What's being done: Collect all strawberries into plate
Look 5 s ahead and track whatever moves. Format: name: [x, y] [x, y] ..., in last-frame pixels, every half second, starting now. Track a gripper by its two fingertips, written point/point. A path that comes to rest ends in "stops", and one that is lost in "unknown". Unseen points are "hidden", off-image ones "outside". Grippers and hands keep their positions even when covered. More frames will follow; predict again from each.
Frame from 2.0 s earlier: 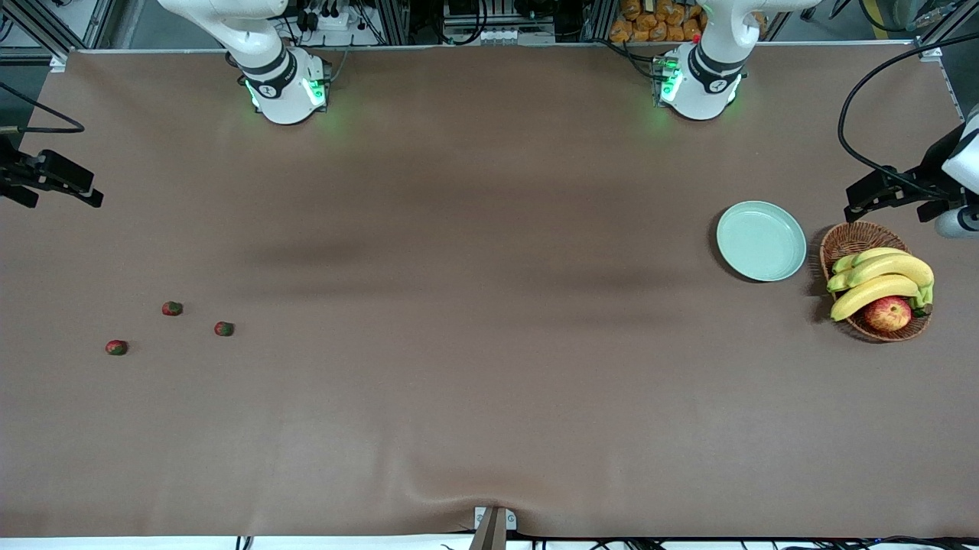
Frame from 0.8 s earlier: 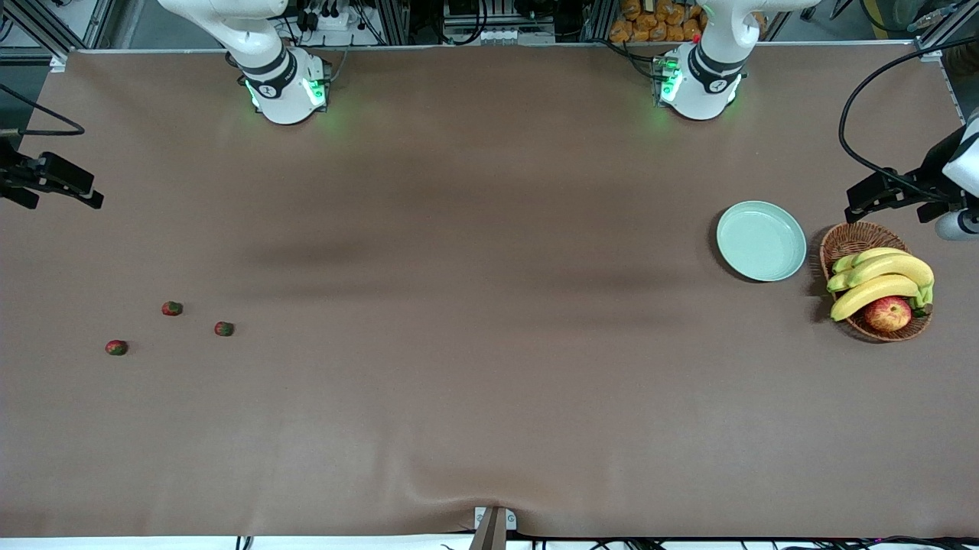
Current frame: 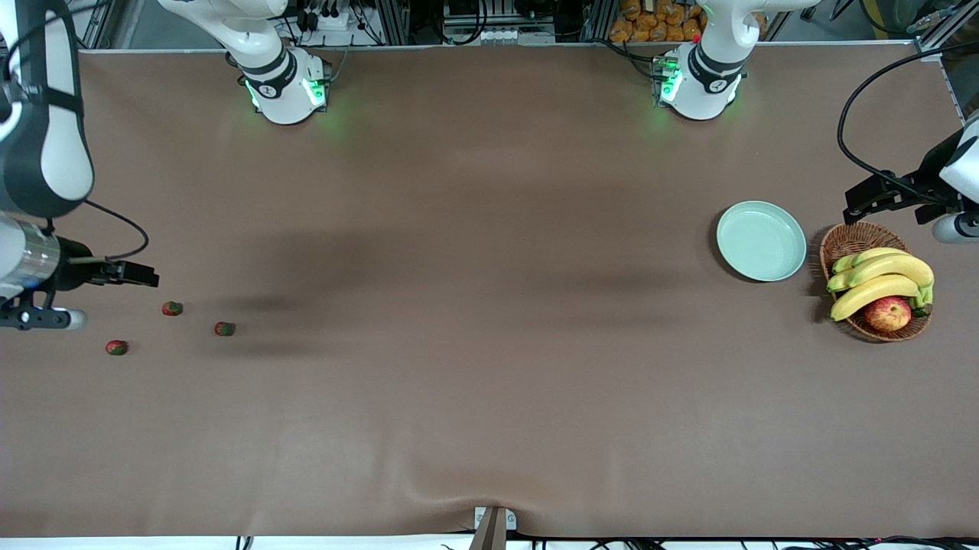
strawberry: [223, 328] [223, 328] [223, 328] hidden hidden hidden hidden [284, 339] hidden hidden hidden
robot's left gripper: [849, 220]/[915, 218] [849, 220]/[915, 218] [846, 221]/[912, 219] [848, 221]/[913, 220] [847, 223]/[912, 221] [848, 223]/[913, 222] [848, 223]/[913, 222] [848, 223]/[913, 222] [846, 224]/[911, 223] [838, 231]/[902, 231] [817, 238]/[876, 239]
robot's right gripper: [105, 279]/[154, 281] [131, 299]/[176, 302] [161, 320]/[202, 322] [188, 326]/[227, 327] [196, 326]/[233, 329] [203, 326]/[237, 328] [215, 328]/[229, 329] [240, 344]/[255, 343] [364, 323]/[379, 318] [465, 304]/[480, 301] [514, 290]/[529, 288]

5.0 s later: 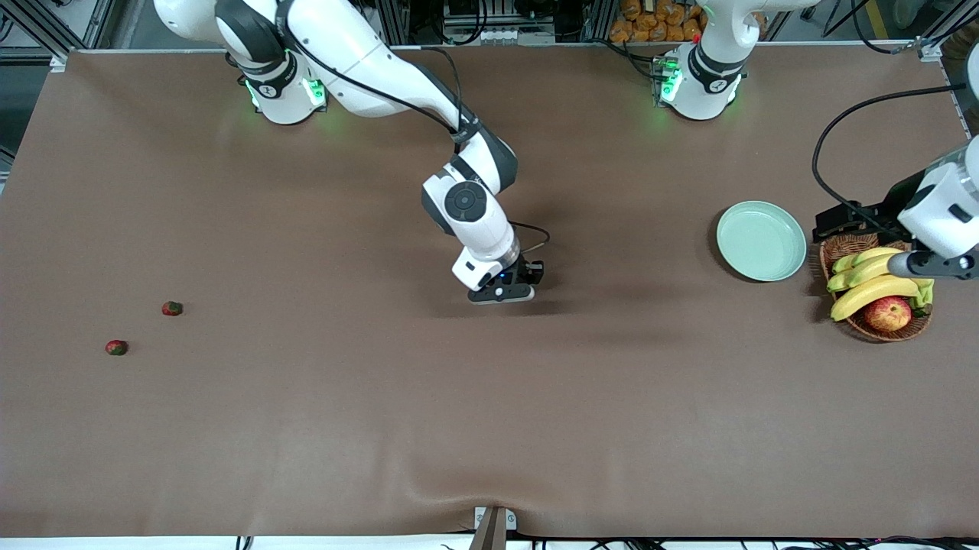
robot's left gripper: [818, 237]/[878, 239] [780, 249]/[837, 253] [728, 269]/[781, 273] [630, 293]/[679, 295] [571, 306]/[616, 308] [530, 314]/[571, 319] [497, 300]/[534, 303] [511, 296]/[541, 298] [513, 293]/[537, 294] [517, 292]/[531, 293] [530, 294]/[545, 295]
robot's right gripper: [513, 290]/[528, 288] [498, 303]/[536, 301] [397, 326]/[442, 330] [265, 324]/[307, 330] [156, 301]/[195, 309] [131, 306]/[171, 307] [139, 312]/[180, 306] [143, 315]/[183, 301] [146, 316]/[184, 301] [153, 315]/[180, 305] [160, 313]/[175, 308]

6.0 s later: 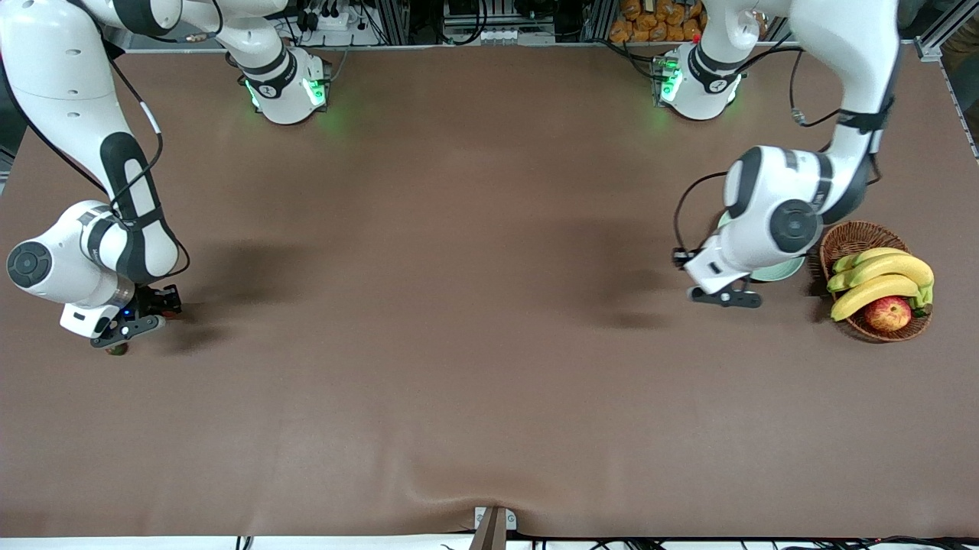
strawberry: [171, 309] [213, 332] hidden hidden hidden hidden hidden hidden [512, 281] [512, 281] hidden
robot's left gripper: [683, 266]/[698, 268] [746, 253]/[760, 255] [751, 246]/[765, 247] [749, 247]/[787, 251] [748, 266]/[789, 274] [743, 285]/[787, 296] [711, 288]/[755, 298] [652, 284]/[697, 290] [583, 284]/[628, 290] [544, 295]/[588, 302] [518, 300]/[560, 307]
robot's right gripper: [160, 313]/[175, 308] [202, 339]/[217, 331] [233, 338]/[248, 330] [352, 317]/[368, 311] [451, 286]/[467, 281] [498, 284]/[513, 281] [490, 289]/[527, 283] [387, 311]/[434, 308] [195, 340]/[242, 338] [87, 328]/[131, 331] [74, 336]/[118, 334]

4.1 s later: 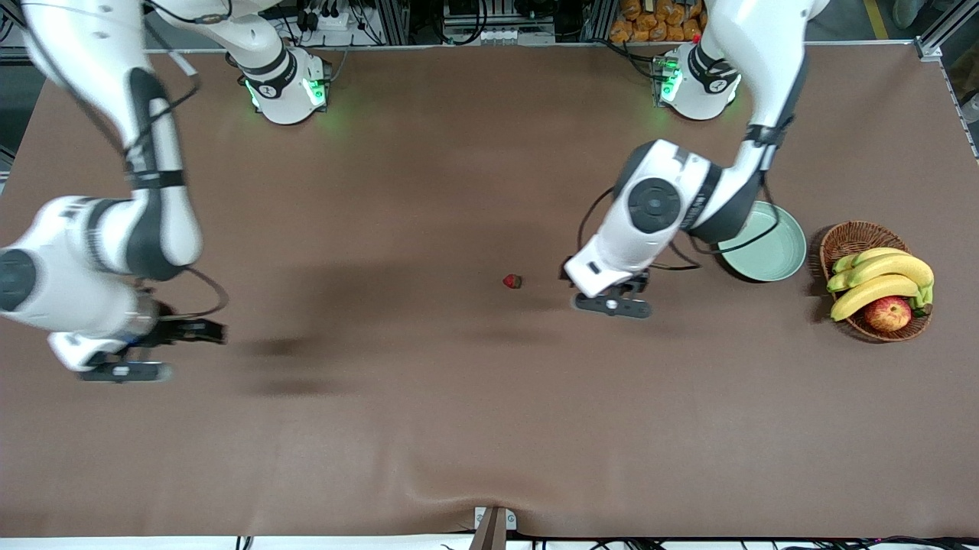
robot's left gripper: [575, 284]/[619, 290] [544, 296]/[587, 303] [513, 298]/[555, 306] [482, 274]/[520, 283] [493, 278]/[523, 285] [499, 277]/[525, 283] [503, 277]/[523, 281] [505, 277]/[519, 280] [515, 284]/[530, 287] [565, 307]/[581, 311] [654, 319]/[670, 321]
robot's right gripper: [177, 339]/[223, 339] [82, 329]/[126, 332] [74, 337]/[118, 335] [78, 353]/[121, 337] [79, 354]/[120, 334] [86, 358]/[127, 338] [91, 355]/[125, 340] [104, 352]/[117, 345] [109, 373]/[124, 365] [185, 388]/[198, 378] [310, 378]/[323, 368]

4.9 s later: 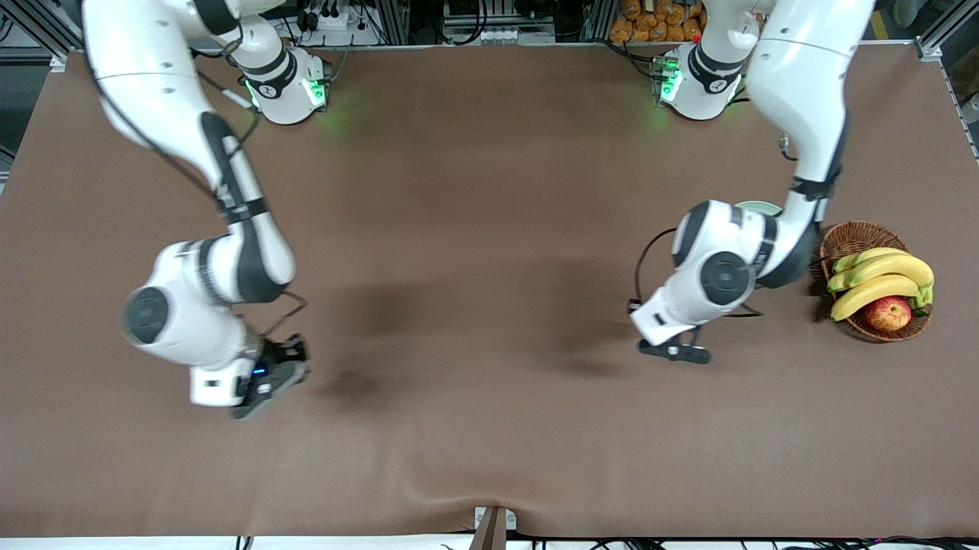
strawberry: hidden hidden [774, 285] [778, 257] [755, 250] [741, 251] hidden hidden [739, 254] stops
robot's left gripper: [642, 320]/[658, 323] [711, 306]/[728, 308] [769, 284]/[785, 286] [772, 255]/[787, 256] [765, 250]/[804, 253] [753, 275]/[796, 283] [689, 306]/[734, 314] [608, 305]/[652, 312] [535, 297]/[576, 304] [503, 300]/[543, 310] [494, 291]/[529, 301]
robot's right gripper: [289, 381]/[301, 371] [400, 359]/[414, 351] [465, 340]/[478, 335] [501, 317]/[514, 314] [492, 319]/[525, 311] [401, 346]/[447, 340] [258, 340]/[309, 338] [102, 282]/[156, 281] [51, 224]/[110, 222] [56, 212]/[115, 209] [56, 202]/[115, 201]

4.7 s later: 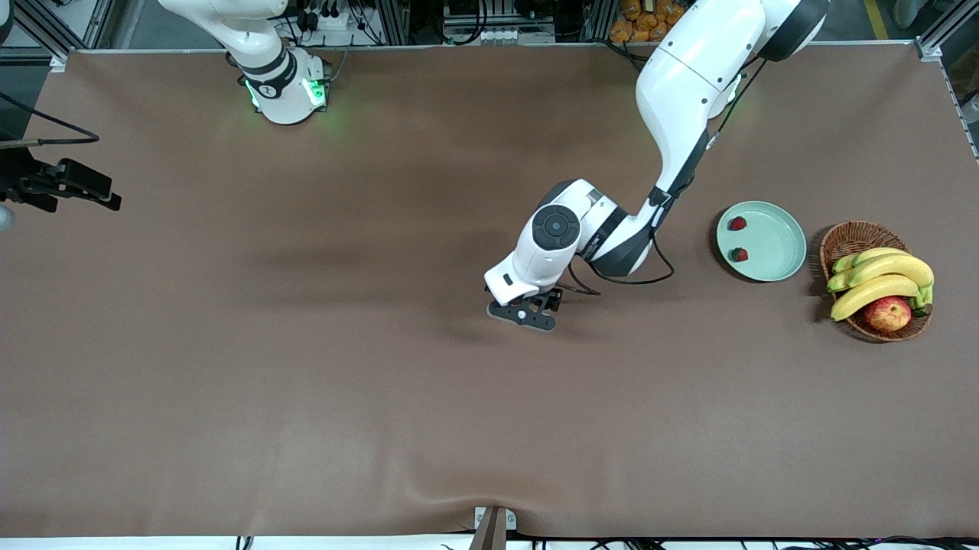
robot's left gripper: [498, 297]/[537, 308] [492, 289]/[523, 297] [495, 292]/[520, 299] [503, 296]/[520, 301] [505, 299]/[519, 303] [542, 314]/[557, 318] [626, 338]/[641, 342] [696, 321]/[712, 325] [743, 280]/[759, 283] [774, 255]/[788, 258] [760, 248]/[792, 257]
robot's right gripper: [59, 207]/[117, 205] [54, 202]/[114, 200] [44, 201]/[105, 200] [25, 200]/[87, 200] [31, 201]/[93, 201] stops

